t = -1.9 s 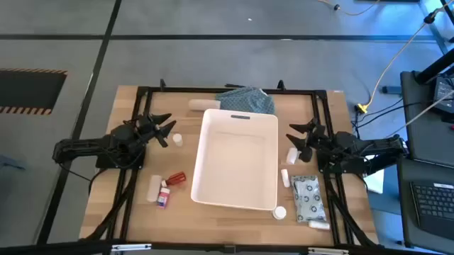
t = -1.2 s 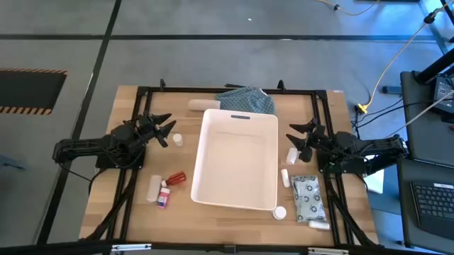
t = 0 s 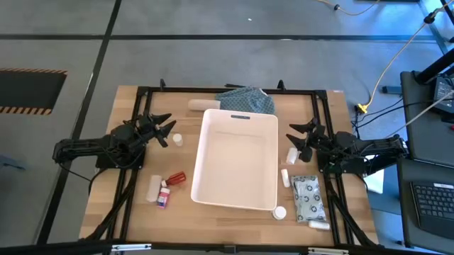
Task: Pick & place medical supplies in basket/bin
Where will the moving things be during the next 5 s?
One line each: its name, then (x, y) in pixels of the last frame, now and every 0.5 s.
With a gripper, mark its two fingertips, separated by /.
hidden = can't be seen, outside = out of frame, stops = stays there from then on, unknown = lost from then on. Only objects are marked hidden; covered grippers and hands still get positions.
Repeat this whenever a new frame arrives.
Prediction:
robot's left gripper: (172, 115)/(176, 121) (172, 115)/(176, 121) (172, 115)/(176, 121) (172, 115)/(176, 121) (172, 115)/(176, 121) (172, 115)/(176, 121) (169, 112)/(174, 118) (170, 112)/(175, 118) (178, 123)/(180, 132) (179, 124)/(183, 133) (176, 131)/(182, 139)

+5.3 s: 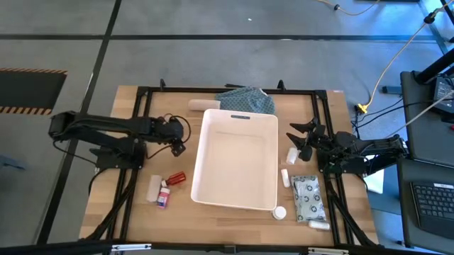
robot's left gripper: (175, 133)/(181, 141) (175, 134)/(180, 142) (176, 136)/(180, 142) (175, 136)/(179, 143) (177, 119)/(182, 126) (219, 118)/(221, 127) (240, 142)/(241, 150) (239, 147)/(239, 155) (237, 145)/(238, 154) (237, 136)/(237, 145) (243, 125)/(244, 135)

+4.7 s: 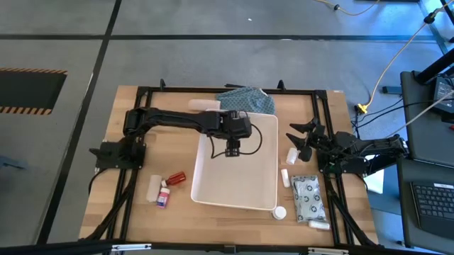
white plastic bottle: (292, 156) (292, 156) (292, 156) (292, 156) hidden hidden hidden hidden hidden (293, 129) (265, 122)
robot's left gripper: (238, 130)/(239, 140) (243, 119)/(244, 130) (229, 108)/(231, 120) (222, 113)/(224, 125) (221, 111)/(223, 122) (221, 111)/(223, 122) (221, 111)/(223, 122) (221, 111)/(223, 122) (221, 111)/(223, 122) (217, 111)/(219, 123) (207, 112)/(208, 126)
robot's right gripper: (287, 134)/(290, 125) (285, 136)/(290, 128) (284, 142)/(287, 132) (293, 157)/(291, 145) (297, 164)/(291, 154) (295, 164)/(288, 156) (294, 165)/(287, 157) (288, 163)/(284, 157) (287, 149)/(286, 141) (291, 129)/(294, 121) (256, 127)/(260, 118)

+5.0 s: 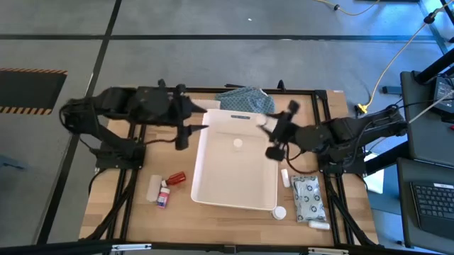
white plastic bottle: (265, 122) (244, 147) (223, 140) stops
robot's left gripper: (207, 112)/(208, 126) (194, 126)/(195, 138) (193, 127)/(196, 138) (193, 127)/(196, 138) (193, 127)/(196, 138) (193, 127)/(196, 138) (193, 127)/(196, 138) (194, 130)/(196, 141) (197, 148)/(198, 158) (167, 167)/(171, 175) (161, 177)/(165, 186)
robot's right gripper: (256, 127)/(260, 118) (235, 149)/(237, 140) (215, 144)/(217, 135) (213, 140)/(215, 133) (215, 143)/(217, 136) (215, 144)/(217, 135) (214, 144)/(216, 134) (231, 147)/(232, 136) (272, 140)/(275, 129) stops

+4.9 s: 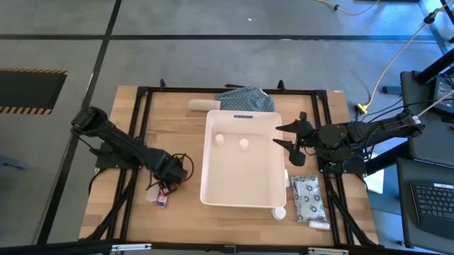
red bottle with white cap: (175, 179) hidden hidden hidden hidden (209, 136) (222, 143) (236, 172) (236, 187) (233, 184) (230, 182)
robot's left gripper: (161, 175)/(165, 184) (165, 180)/(169, 188) (166, 180)/(169, 187) (164, 183)/(167, 187) (167, 151)/(170, 156) (202, 127)/(200, 130) (225, 132)/(220, 132) (243, 160)/(239, 160) (247, 175)/(244, 178) stops
robot's right gripper: (273, 140)/(276, 129) (273, 140)/(276, 129) (273, 140)/(276, 129) (273, 140)/(276, 129) (273, 140)/(276, 129) (268, 140)/(271, 129) (258, 145)/(260, 133) (257, 148)/(258, 135) (262, 167)/(258, 152) (254, 171)/(248, 157) (247, 180)/(240, 166)

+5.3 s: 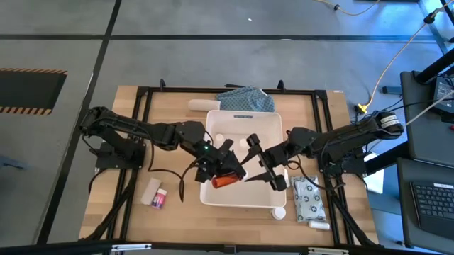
small white pill bottle: (244, 144) (244, 144) (244, 144) (244, 144) (244, 144) (244, 144) hidden hidden hidden hidden (217, 159)
red bottle with white cap: (228, 180) (229, 178) (229, 176) (230, 174) (233, 163) (242, 145) (245, 141) hidden (248, 133) hidden hidden
robot's left gripper: (245, 174)/(242, 178) (247, 172)/(244, 176) (249, 164)/(244, 171) (244, 160)/(241, 166) (232, 147)/(229, 155) (215, 133)/(215, 142) (211, 133)/(211, 143) (212, 132)/(212, 142) (211, 132)/(211, 142) (211, 134)/(210, 144) (211, 136)/(210, 146)
robot's right gripper: (246, 181)/(238, 167) (244, 177)/(240, 170) (242, 177)/(238, 170) (240, 173)/(237, 166) (247, 174)/(244, 167) (250, 144)/(250, 138) (258, 147)/(256, 141) (262, 141)/(261, 136) (263, 127)/(260, 123) (262, 138)/(258, 133) (258, 140)/(254, 134)

